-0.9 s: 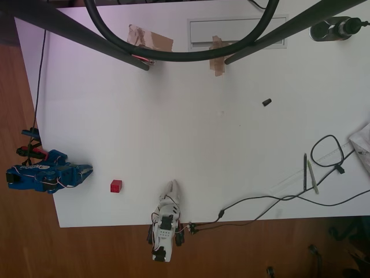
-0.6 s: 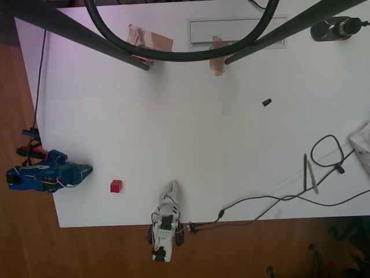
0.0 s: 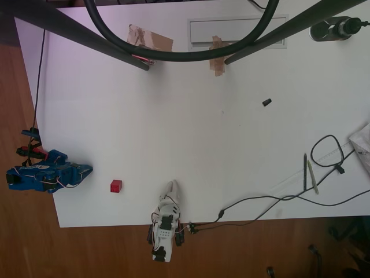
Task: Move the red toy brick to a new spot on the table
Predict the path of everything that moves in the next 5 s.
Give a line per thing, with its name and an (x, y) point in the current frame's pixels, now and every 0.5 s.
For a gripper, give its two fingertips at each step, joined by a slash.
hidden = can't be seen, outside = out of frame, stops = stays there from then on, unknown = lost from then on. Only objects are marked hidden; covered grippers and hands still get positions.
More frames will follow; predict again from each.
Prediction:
red toy brick: (116, 186) (116, 186) (116, 186) (116, 186) (116, 186) (116, 186) (116, 189) (115, 185) (116, 174) (125, 165) (140, 156)
gripper: (94, 167)/(94, 167) (94, 167)/(94, 167) (94, 167)/(94, 167) (102, 174)/(102, 172) (116, 194)/(120, 180) (118, 201)/(123, 185) (117, 197)/(120, 190) (117, 193)/(120, 186) (119, 181)/(120, 174) (129, 171)/(131, 164) (145, 161)/(146, 154)

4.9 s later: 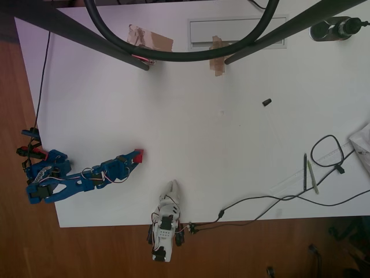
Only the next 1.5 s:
red toy brick: (138, 156) (150, 158) stops
gripper: (142, 162)/(143, 155) (153, 163)/(155, 157) (155, 163)/(157, 157) (154, 165)/(158, 154)

